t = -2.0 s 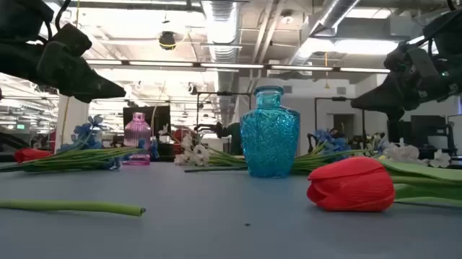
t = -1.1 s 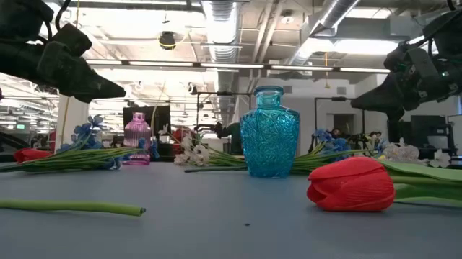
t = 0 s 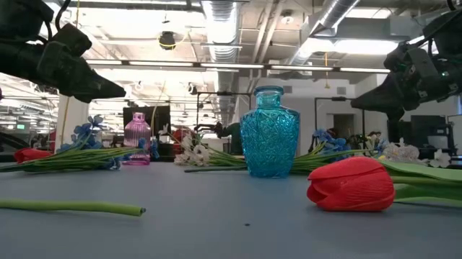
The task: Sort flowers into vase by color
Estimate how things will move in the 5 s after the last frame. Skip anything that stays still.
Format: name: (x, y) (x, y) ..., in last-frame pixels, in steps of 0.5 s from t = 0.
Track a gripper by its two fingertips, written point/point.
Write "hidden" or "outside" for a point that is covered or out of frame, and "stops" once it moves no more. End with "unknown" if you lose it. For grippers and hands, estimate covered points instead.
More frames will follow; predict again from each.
robot's left gripper: (124, 96)/(122, 93) (123, 96)/(122, 92) (125, 95)/(126, 86) (135, 75)/(136, 66) (157, 68)/(158, 62) (181, 68)/(184, 63) (192, 71)/(194, 66) (190, 77)/(193, 71) stops
robot's right gripper: (355, 112)/(354, 114) (355, 112)/(354, 114) (355, 113)/(354, 114) (347, 80)/(347, 82) (342, 66)/(342, 68) (367, 91)/(368, 93) (355, 114)/(358, 115) (346, 143)/(352, 144) (339, 156)/(349, 157) (340, 149)/(332, 149) (354, 162)/(341, 163)

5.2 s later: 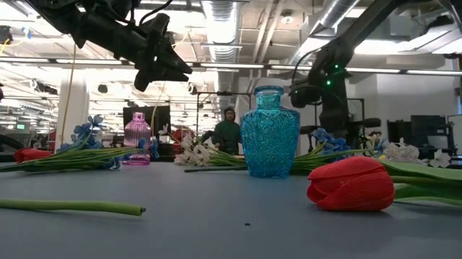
white flower bunch: (397, 155) (397, 152) (392, 149) (366, 125) (325, 73) (283, 21) (263, 12) (248, 13) (235, 15) stops
robot's left gripper: (189, 79)/(192, 73) (189, 79)/(192, 73) (189, 79)/(192, 73) (189, 77)/(192, 71) (188, 78)/(192, 72) (189, 76)/(193, 70) (201, 32)/(203, 23) (227, 19)/outside (236, 13)/outside (236, 14)/(238, 1) (237, 11)/(237, 11)
robot's right gripper: (353, 167)/(342, 168) (355, 174)/(346, 175) (355, 172)/(355, 172) (352, 136)/(352, 136) (324, 98)/(324, 98) (283, 38)/(283, 38) (254, 21)/(254, 21) (237, 3)/(237, 3) stops

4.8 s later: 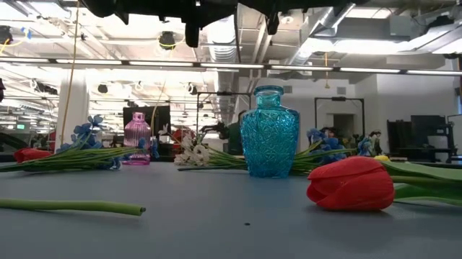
white flower bunch: (236, 16) (237, 17) (237, 16) (248, 14) (264, 15) (269, 19) (278, 26) (283, 30) (285, 35) (287, 41) (288, 47)
robot's left gripper: (237, 9)/(237, 7) (236, 11)/(237, 11) (237, 6)/(237, 6) outside (268, 24)/(268, 24) (267, 35)/(267, 35) (274, 59)/(274, 59) (277, 68)/(277, 67) (270, 73)/(273, 64) (221, 73)/(224, 65) (225, 100)/(229, 94)
robot's right gripper: (235, 1)/(235, 4) outside/(238, 4) (273, 12)/(274, 32) (316, 32)/(317, 45) (334, 25)/(332, 41) (332, 22)/(330, 39) (330, 23)/(329, 40) (330, 23)/(329, 40) (330, 24)/(329, 40) (329, 25)/(328, 41) (343, 48)/(344, 62)

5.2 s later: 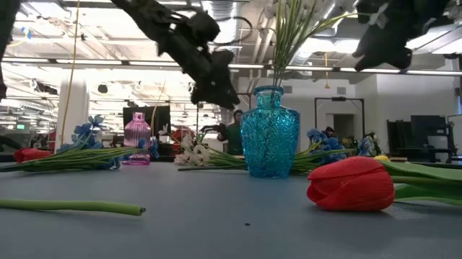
white flower bunch: (289, 49) (289, 49) (289, 49) (289, 49) (285, 49) (281, 50) (276, 50) stops
white flower bunch: (211, 155) (210, 155) (209, 156) (202, 142) (206, 99) (209, 56) (213, 13) (209, 10) (205, 8) stops
robot's left gripper: (236, 111)/(240, 107) (236, 153)/(238, 153) (228, 164)/(228, 165) (222, 136)/(222, 136) (233, 55)/(233, 55) (231, 24)/(231, 24) outside outside outside outside outside
robot's right gripper: (358, 62)/(361, 75) (366, 51)/(369, 68) (364, 48)/(368, 64) (362, 37)/(365, 56) outside outside outside (276, 3)/outside (250, 18)/(250, 5) (235, 16)/(235, 3) (234, 10)/(234, 8)

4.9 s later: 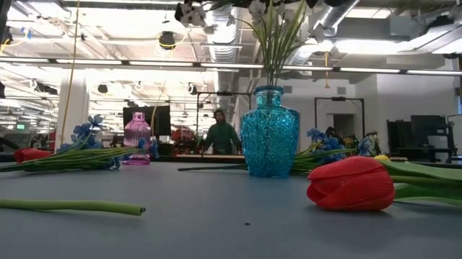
white flower bunch: (205, 9) hidden hidden hidden hidden hidden hidden hidden hidden (238, 9) (244, 11)
robot's right gripper: (234, 11)/(234, 9) (233, 21)/(233, 19) outside outside outside outside outside outside outside outside/(315, 2) outside/(309, 8)

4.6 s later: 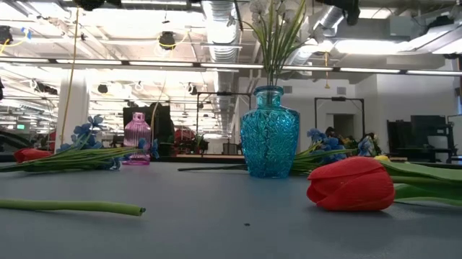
white flower bunch: (238, 9) (246, 12) (254, 14) (255, 20) (263, 27) (264, 32) (263, 38) (260, 48) stops
robot's left gripper: outside outside outside (264, 6)/(264, 6) (277, 43)/(277, 43) (277, 55)/(278, 50) (258, 69)/(260, 59) (229, 66)/(225, 48) (191, 99)/(189, 87) (184, 106)/(182, 95) (184, 106)/(182, 94)
robot's right gripper: outside/(313, 6) outside/(309, 8) outside/(309, 8) outside/(309, 8) outside/(310, 6) outside/(314, 9) outside/(315, 5) (318, 0)/(317, 19) (350, 72)/(361, 82) (400, 147)/(419, 151) (429, 174)/(444, 172)

